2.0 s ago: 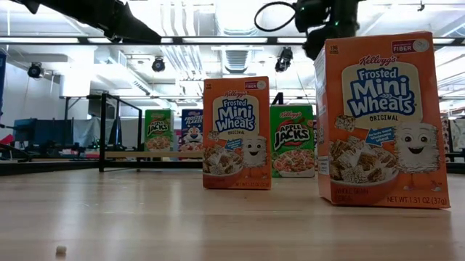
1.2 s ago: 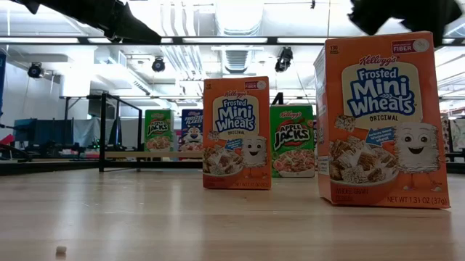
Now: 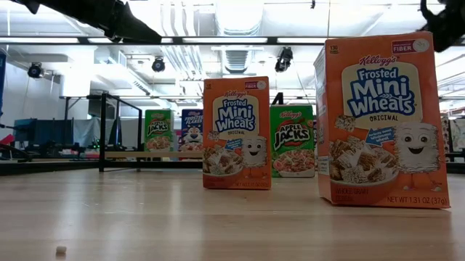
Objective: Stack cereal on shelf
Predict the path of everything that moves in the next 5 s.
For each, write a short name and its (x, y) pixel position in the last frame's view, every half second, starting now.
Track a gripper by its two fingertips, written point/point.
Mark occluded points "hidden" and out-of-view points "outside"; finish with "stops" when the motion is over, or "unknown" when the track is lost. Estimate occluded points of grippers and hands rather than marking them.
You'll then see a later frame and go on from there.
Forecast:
orange Mini Wheats cereal box: hidden hidden hidden (413, 48) (287, 9) (251, 23) (236, 53) hidden hidden hidden hidden
robot's left gripper: (159, 41)/(159, 39) (159, 41)/(159, 38) (159, 41)/(159, 38) (159, 41)/(159, 38) (161, 33)/(162, 30) stops
robot's right gripper: outside outside outside outside outside (261, 3)/(265, 13) (243, 46)/(246, 48) (243, 92)/(244, 92) (245, 106)/(245, 104) (244, 106)/(244, 105) (235, 104)/(236, 103)

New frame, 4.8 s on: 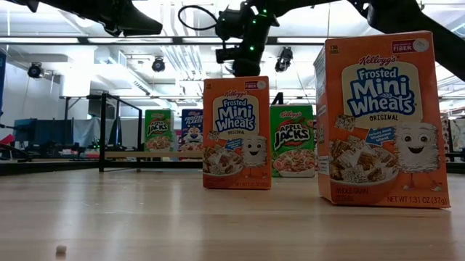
robot's right gripper: (237, 105)/(237, 104) (235, 104)/(236, 103) (233, 98)/(234, 97) (232, 110)/(233, 109) (231, 111)/(232, 111) (237, 113)/(238, 113) stops

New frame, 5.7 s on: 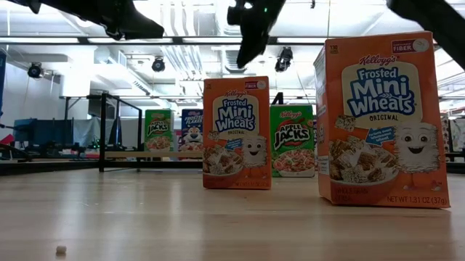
blue Frosted Flakes cereal box: (1, 109) (1, 109) (1, 109) (1, 109) (1, 109) (1, 109) (1, 109) (1, 109) (1, 108) (1, 108) (46, 90)
robot's left gripper: (161, 36)/(161, 32) (164, 49)/(164, 42) (150, 51)/(149, 35) (144, 61)/(150, 38) (92, 59)/(111, 42) outside/(20, 21) outside outside outside outside (10, 69)/(19, 56)
robot's right gripper: (237, 64)/(238, 69) (242, 50)/(238, 59) (246, 63)/(239, 69) (257, 9)/(251, 12) (269, 19)/(266, 21) (269, 22)/(266, 24) (270, 23)/(266, 25) (270, 23)/(266, 25) (270, 24)/(266, 26) (270, 24)/(266, 26) (271, 29)/(267, 31)

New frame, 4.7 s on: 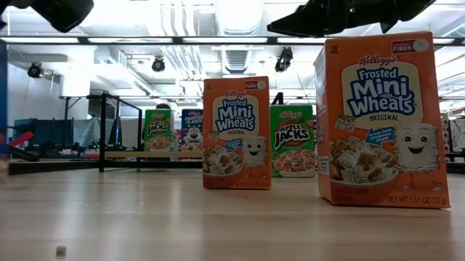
blue Frosted Flakes cereal box: (1, 107) (76, 78) (140, 76) (175, 104) (184, 122) (186, 126) (187, 128) stops
robot's left gripper: outside (54, 56)/(58, 45) (154, 51)/(150, 49) (184, 79)/(180, 79) (188, 108)/(182, 109) (194, 106)/(189, 107) (191, 109)/(187, 110) (194, 109)/(189, 110) (195, 76)/(191, 74) (186, 67)/(184, 66) (184, 58)/(183, 57)
robot's right gripper: (270, 25)/(266, 27) (272, 31)/(267, 33) (274, 37)/(269, 41) (276, 41)/(271, 46) (276, 42)/(271, 46) (276, 42)/(271, 47) (276, 42)/(271, 47) (276, 42)/(271, 47) (276, 42)/(271, 47) (277, 43)/(272, 48) (274, 45)/(272, 53)

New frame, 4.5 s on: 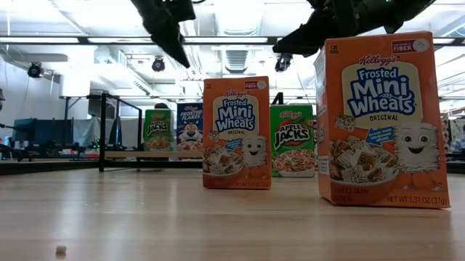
green Apple Jacks cereal box: (292, 141) (292, 141) (292, 141) (292, 141) (292, 141) (292, 138) (291, 134) (276, 111) (257, 85) (242, 65) (243, 68)
robot's left gripper: (186, 67)/(184, 66) (184, 58)/(183, 57) (180, 53)/(179, 51) (182, 58)/(181, 56) (182, 57)/(181, 55) (183, 56)/(182, 54) (184, 54)/(183, 52) (188, 45)/(187, 43) (197, 38)/(193, 29) (220, 53)/(219, 41) (234, 54)/(232, 42)
robot's right gripper: (277, 43)/(272, 48) (274, 45)/(272, 53) (285, 51)/(283, 62) (307, 73)/(305, 82) (303, 103)/(302, 108) (297, 119)/(296, 120) (295, 119)/(294, 120) (286, 85)/(286, 89) (262, 52)/(262, 56) (256, 53)/(256, 56) (256, 55)/(256, 58)

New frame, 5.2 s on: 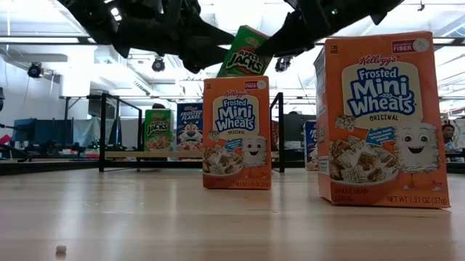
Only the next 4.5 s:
green Apple Jacks cereal box: (242, 65) (235, 54) (235, 54) (225, 41) (215, 27) (206, 13) (204, 12) (203, 12) (205, 18) (214, 35)
robot's left gripper: (234, 51)/(231, 38) (235, 53)/(231, 38) (234, 52)/(232, 43) (233, 49)/(231, 41) (218, 27)/(215, 18) (201, 6)/outside (200, 3)/outside (200, 3)/outside (202, 14)/outside (185, 11)/outside
robot's right gripper: (255, 53)/(255, 56) (251, 43)/(251, 47) (251, 44)/(250, 48) (252, 38)/(251, 44) (263, 5)/(262, 14) (245, 18)/(245, 28) (220, 16)/(224, 28) (210, 18)/(213, 26) (213, 27)/(215, 33) (231, 56)/(231, 60)

